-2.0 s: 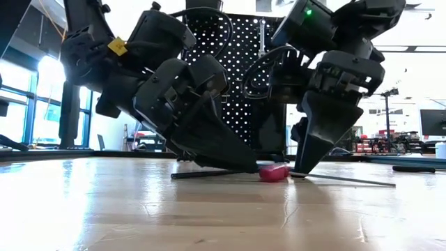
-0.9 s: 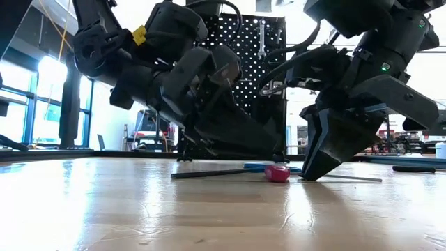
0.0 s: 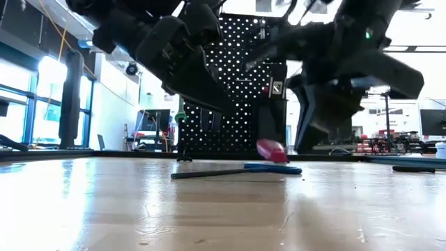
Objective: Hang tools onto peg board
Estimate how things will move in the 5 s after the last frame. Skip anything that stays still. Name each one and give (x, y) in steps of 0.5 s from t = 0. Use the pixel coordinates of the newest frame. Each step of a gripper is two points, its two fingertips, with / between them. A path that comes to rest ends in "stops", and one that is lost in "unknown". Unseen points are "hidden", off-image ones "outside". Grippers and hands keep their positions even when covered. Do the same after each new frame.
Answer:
red T-handle hex key: (293, 150) (284, 96) (252, 12) hidden hidden hidden hidden (245, 0) (234, 1) (216, 3) (198, 5)
robot's left gripper: (239, 101)/(237, 95) (236, 62)/(236, 52) (190, 2)/outside outside outside outside outside outside outside outside outside
robot's right gripper: (299, 151)/(299, 151) (293, 99)/(293, 99) (265, 21)/(265, 21) outside outside outside outside outside outside outside outside

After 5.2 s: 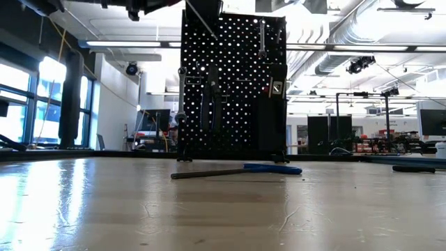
red T-handle hex key: (191, 6) (190, 10) (211, 17) (236, 26) (246, 33) (246, 32) (246, 29) (246, 27) (247, 25) (253, 23) (255, 28)
robot's left gripper: outside outside outside (236, 6)/(237, 6) (240, 19)/(242, 19) (241, 14)/(242, 14) (242, 3)/(243, 3) outside stops
robot's right gripper: outside outside (321, 20)/(324, 15) (337, 56)/(340, 50) (337, 63)/(340, 58) (334, 16)/(338, 14) outside outside outside outside/(256, 4) (255, 1)/(254, 3)

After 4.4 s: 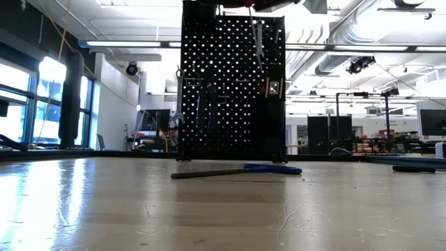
red T-handle hex key: (252, 22) (255, 27) (257, 31) (292, 20) (276, 15) (253, 19) (240, 32) (233, 44) (234, 50) (235, 51) (236, 55)
robot's left gripper: outside outside outside outside (196, 33)/(196, 30) (203, 43)/(203, 37) (201, 42)/(201, 36) (200, 39)/(198, 32) stops
robot's right gripper: (257, 2)/(257, 7) outside/(254, 3) (258, 6)/(258, 7) outside outside (254, 2)/(255, 2) (243, 20)/(245, 20) (236, 32)/(238, 32) (235, 39)/(237, 39) (236, 37)/(238, 37) (238, 44)/(240, 44)

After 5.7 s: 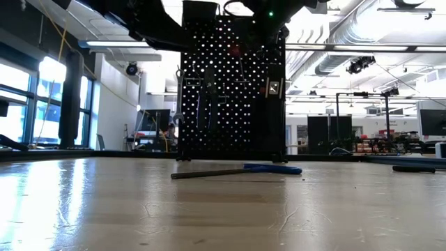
red T-handle hex key: (238, 59) (239, 65) (240, 71) (240, 78) stops
robot's left gripper: (200, 38)/(198, 32) (200, 37)/(198, 30) (200, 37)/(198, 29) (199, 36)/(197, 28) (198, 37)/(196, 29) (194, 44)/(192, 38) (186, 70)/(185, 66) (181, 80)/(182, 78) (179, 87)/(180, 83) (178, 93)/(179, 90) (180, 96)/(181, 93)
robot's right gripper: (241, 49)/(243, 49) (239, 60)/(241, 59) (240, 59)/(244, 58) (241, 61)/(248, 60) (238, 61)/(245, 58) (241, 67)/(245, 62) (272, 73)/(272, 65) (296, 85)/(298, 77) (260, 86)/(265, 79) (238, 71)/(242, 67) (224, 69)/(231, 68)

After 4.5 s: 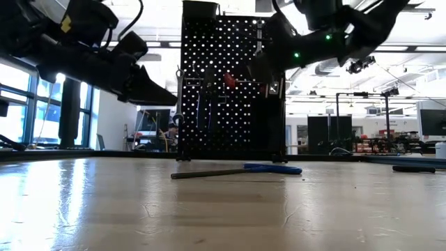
robot's right gripper: (238, 71)/(242, 67) (224, 69)/(231, 68) (228, 77)/(236, 75) (228, 79)/(236, 78) (228, 84)/(238, 83) (226, 92)/(234, 90) (229, 83)/(239, 81) (229, 85)/(239, 84) (235, 87)/(235, 87) (232, 87)/(234, 86) (230, 67)/(237, 65)

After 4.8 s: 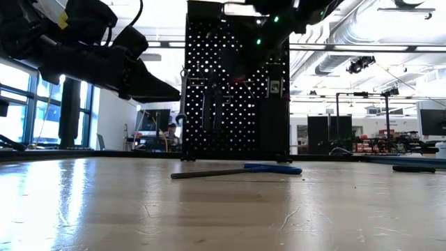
robot's left gripper: (183, 88)/(182, 84) (183, 88)/(182, 83) (183, 88)/(182, 84) (183, 88)/(181, 84) (184, 85)/(183, 81) (204, 51)/(206, 46) (222, 25)/(228, 21) (229, 31)/(235, 27) (241, 53)/(241, 49) (236, 140)/(236, 137) (239, 148)/(239, 146)
robot's right gripper: (230, 76)/(237, 74) (227, 48)/(232, 46) (225, 13)/(227, 11) (238, 15)/(239, 13) (240, 48)/(237, 44) (292, 33)/(287, 34) (324, 15)/(317, 15) (362, 48)/(357, 41) (328, 100)/(322, 98) (309, 143)/(307, 141) (360, 151)/(356, 145)

